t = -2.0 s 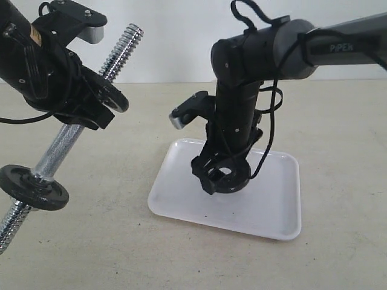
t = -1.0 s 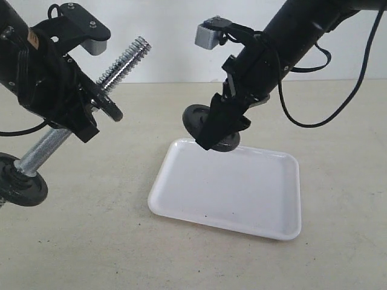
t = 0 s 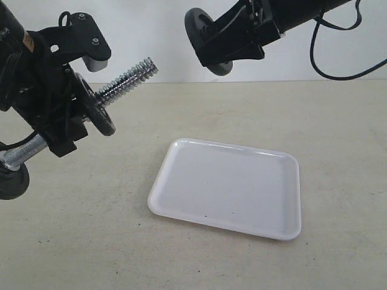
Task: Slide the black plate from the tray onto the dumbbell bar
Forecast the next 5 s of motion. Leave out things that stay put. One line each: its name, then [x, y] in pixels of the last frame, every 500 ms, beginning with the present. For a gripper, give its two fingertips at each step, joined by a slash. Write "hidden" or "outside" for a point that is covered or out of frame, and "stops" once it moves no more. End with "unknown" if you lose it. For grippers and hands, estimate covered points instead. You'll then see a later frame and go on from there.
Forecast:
black weight plate: [208, 42] [211, 46] [213, 55] [209, 60] [199, 70] [194, 78] [193, 83] [189, 76] [188, 81] [187, 86] [186, 89]
chrome dumbbell bar with plates: [48, 137] [84, 149] [98, 156] [99, 156] [103, 154] [105, 153] [105, 153] [102, 157] [101, 158] stops
robot's left gripper: [77, 116]/[82, 130] [121, 122]/[129, 134] [122, 135]/[130, 146] [123, 134]/[131, 145] [129, 134]/[136, 146] [130, 134]/[136, 146] [129, 130]/[136, 142] [126, 138]/[133, 150] [125, 140]/[132, 152] [125, 140]/[132, 152] [129, 142]/[135, 155]
robot's right gripper: [201, 52]/[212, 30] [200, 55]/[212, 36] [204, 58]/[216, 39] [200, 70]/[211, 51] [186, 82]/[198, 65] [185, 82]/[197, 66] [184, 89]/[197, 76] [180, 79]/[193, 66] [182, 84]/[195, 72] [177, 91]/[190, 77] [177, 94]/[189, 80]

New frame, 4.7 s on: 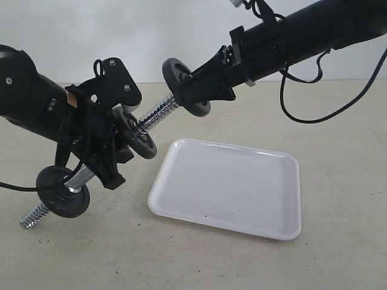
black weight plate: [186, 88] [186, 91] [186, 94] [184, 93] [183, 91] [180, 84] [180, 83] [180, 83] [177, 91] [177, 99] [177, 108]
chrome dumbbell bar with plates: [100, 159] [102, 162] [105, 164] [105, 164] [106, 163] [106, 160] [107, 159] [107, 159] [108, 161] [106, 166] [105, 173]
robot's left gripper: [126, 140]/[132, 152] [131, 145]/[137, 158] [132, 145]/[138, 158] [132, 142]/[138, 155] [132, 141]/[138, 154] [131, 140]/[138, 153] [131, 139]/[139, 152] [131, 139]/[139, 152] [131, 139]/[139, 152] [131, 142]/[139, 155] [129, 152]/[136, 165]
robot's right gripper: [177, 91]/[190, 77] [177, 97]/[187, 82] [177, 96]/[188, 84] [173, 90]/[184, 77] [173, 89]/[186, 80] [168, 79]/[183, 76] [165, 71]/[186, 83] [163, 63]/[188, 92] [163, 67]/[188, 92] [159, 94]/[180, 94] [163, 105]/[184, 103]

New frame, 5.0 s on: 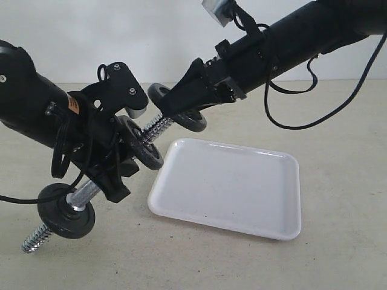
black weight plate: [177, 108] [164, 123] [151, 139] [138, 149] [124, 138] [113, 131] [101, 127] [96, 129] [99, 127] [104, 133] [110, 139]
chrome dumbbell bar with plates: [105, 173] [102, 179] [99, 184] [94, 187] [82, 178] [76, 176] [71, 179] [76, 181] [86, 178] [93, 179] [97, 179]
robot's left gripper: [129, 152]/[136, 165] [129, 152]/[136, 165] [124, 160]/[131, 173] [122, 164]/[128, 178] [107, 155]/[114, 167] [102, 153]/[110, 164] [86, 153]/[99, 158] [87, 162]/[101, 163] [93, 151]/[107, 151] [99, 157]/[113, 155] [106, 159]/[119, 157]
robot's right gripper: [163, 105]/[184, 103] [163, 104]/[185, 105] [159, 100]/[186, 102] [159, 97]/[186, 100] [171, 71]/[197, 73] [209, 93]/[209, 93] [222, 111]/[222, 111] [214, 127]/[214, 127] [190, 154]/[190, 154] [201, 155]/[201, 155] [200, 154]/[200, 154]

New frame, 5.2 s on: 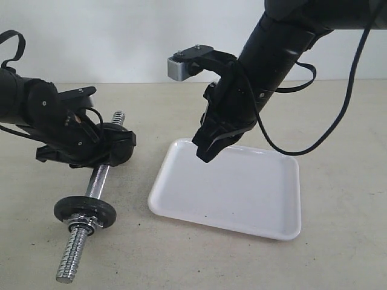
black weight plate: [112, 141] [114, 139] [115, 138] [129, 126] [142, 120] [147, 121] stops
chrome dumbbell bar with plates: [98, 180] [100, 177] [101, 176] [116, 159] [129, 153] [135, 154] stops
robot's left gripper: [107, 160]/[120, 158] [108, 158]/[121, 155] [108, 158]/[121, 155] [112, 108]/[137, 102] [112, 97]/[136, 91] [111, 98]/[136, 92] [100, 70]/[102, 71] [47, 93]/[50, 93] outside outside outside
robot's right gripper: [200, 154]/[200, 154] [201, 155]/[201, 155] [201, 155]/[201, 155] [201, 157]/[201, 157] [202, 157]/[202, 157] [204, 155]/[204, 155] [217, 135]/[217, 135] [237, 103]/[237, 103] [297, 203]/[297, 203] outside [379, 196]/[379, 196]

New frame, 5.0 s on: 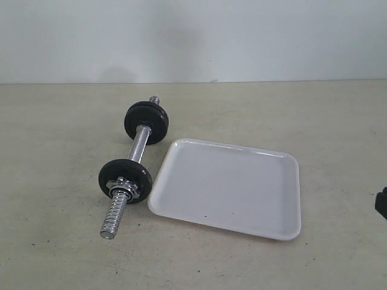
robot's right gripper: [379, 196]/[379, 196] [385, 186]/[385, 186] [371, 215]/[371, 215] [370, 216]/[370, 216] [369, 216]/[369, 216] [380, 209]/[380, 209] outside outside outside outside outside

